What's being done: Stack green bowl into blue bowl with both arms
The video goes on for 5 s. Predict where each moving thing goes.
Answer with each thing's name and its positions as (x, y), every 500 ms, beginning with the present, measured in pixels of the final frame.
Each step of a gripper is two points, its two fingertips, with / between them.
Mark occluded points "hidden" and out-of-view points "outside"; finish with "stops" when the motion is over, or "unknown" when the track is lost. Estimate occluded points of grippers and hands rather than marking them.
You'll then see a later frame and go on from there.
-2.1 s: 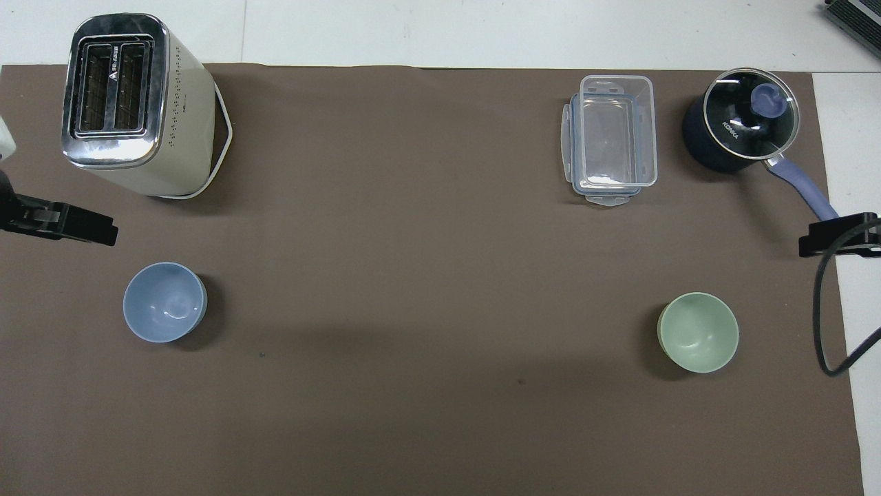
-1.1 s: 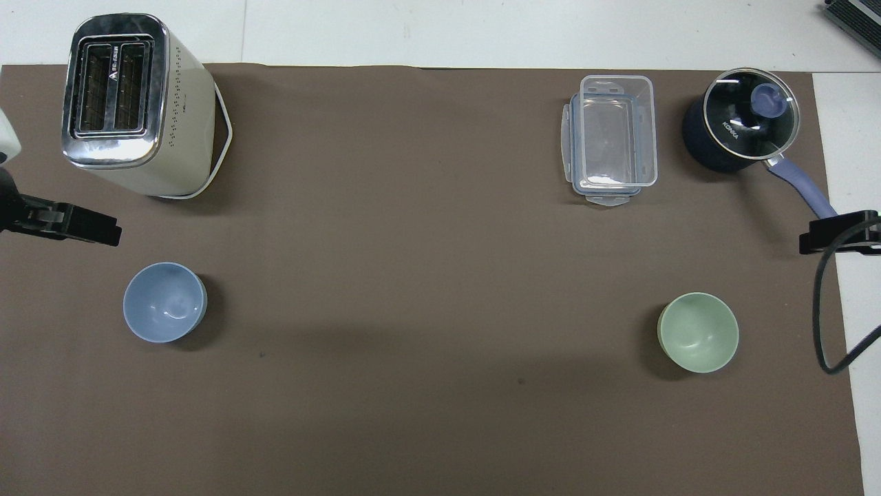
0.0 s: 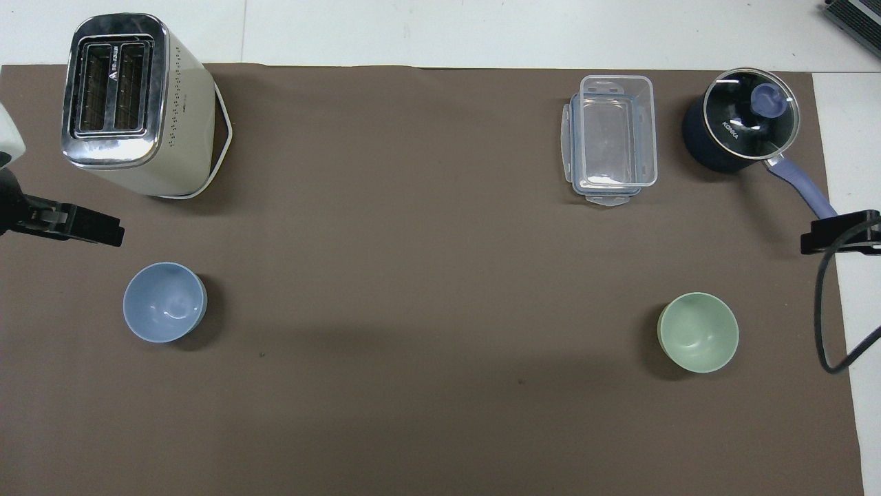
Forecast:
robot's left gripper: (114, 235)/(37, 224) (111, 234)/(35, 224) (110, 234)/(33, 224) (71, 236)/outside (59, 251)/outside (97, 267)/(38, 262) (131, 290)/(80, 287) (144, 294)/(98, 293) (149, 296)/(107, 296) (140, 303)/(105, 303) (145, 302)/(113, 302)
robot's right gripper: outside/(809, 243) outside/(810, 243) outside/(810, 244) outside/(815, 244) outside/(815, 245) outside/(818, 246) outside/(818, 247) outside/(816, 250) outside/(803, 251) (860, 262)/(788, 255) (807, 270)/(743, 265)

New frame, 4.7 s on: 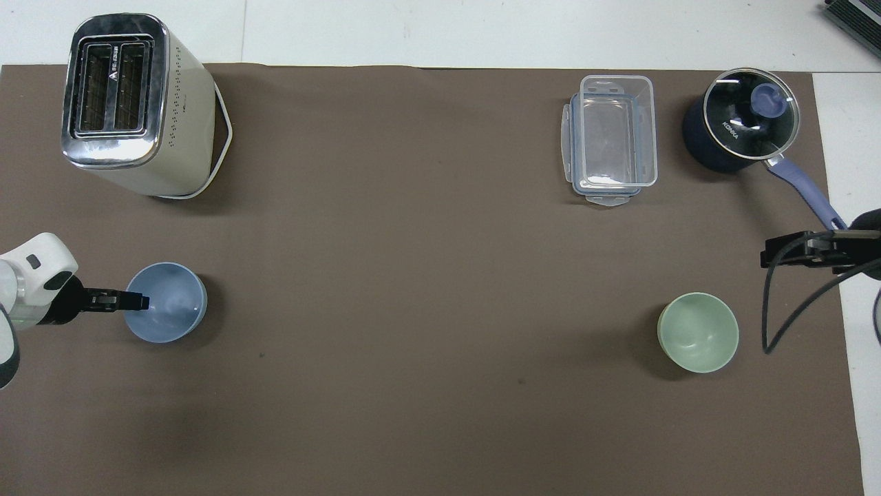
blue bowl: (165, 302) (167, 303) (169, 304) (172, 302) (226, 306) (353, 324) (429, 335) (445, 336) stops
green bowl: (698, 332) (698, 332) (698, 332) (698, 332) (698, 332) (696, 332) (707, 311) (732, 289) (749, 275) (640, 282) (514, 304)
robot's left gripper: (143, 301)/(109, 301) (147, 303)/(118, 303) (136, 303)/(134, 303) (131, 300)/(129, 300) (190, 301)/(188, 301) (319, 323)/(317, 323) (401, 333)/(399, 333) (415, 332)/(402, 333) (400, 328)/(349, 331) (295, 299)/(235, 292) (192, 243)/(123, 231)
robot's right gripper: (835, 264)/(766, 259) (796, 271)/(735, 266) (774, 280)/(718, 280) (754, 296)/(703, 298) (750, 309)/(702, 314) (737, 317)/(711, 322) (733, 305)/(731, 305) (783, 270)/(780, 270) (793, 262)/(790, 263) (699, 260)/(696, 260) (545, 304)/(541, 304)

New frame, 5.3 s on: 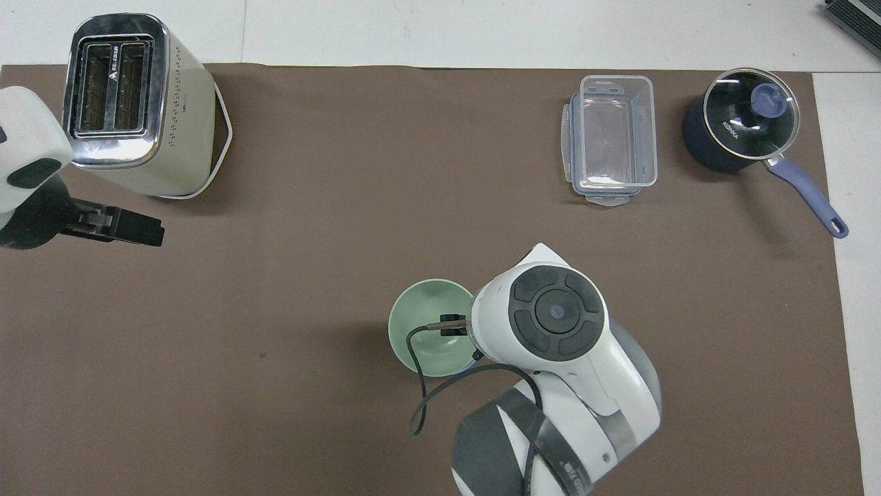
robot's left gripper: (154, 234)/(81, 224) (141, 239)/(66, 228) (124, 235)/(48, 226) (124, 235)/(48, 226) (124, 230)/(48, 221) (124, 219)/(48, 210) stops
robot's right gripper: (483, 325)/(480, 325) (482, 335)/(479, 335) (483, 334)/(480, 334) (485, 336)/(480, 336) (503, 329)/(462, 332) (574, 266)/(516, 266) (620, 241)/(553, 237) (691, 232)/(615, 221) (830, 233)/(745, 222) outside/(820, 233) outside/(834, 250)

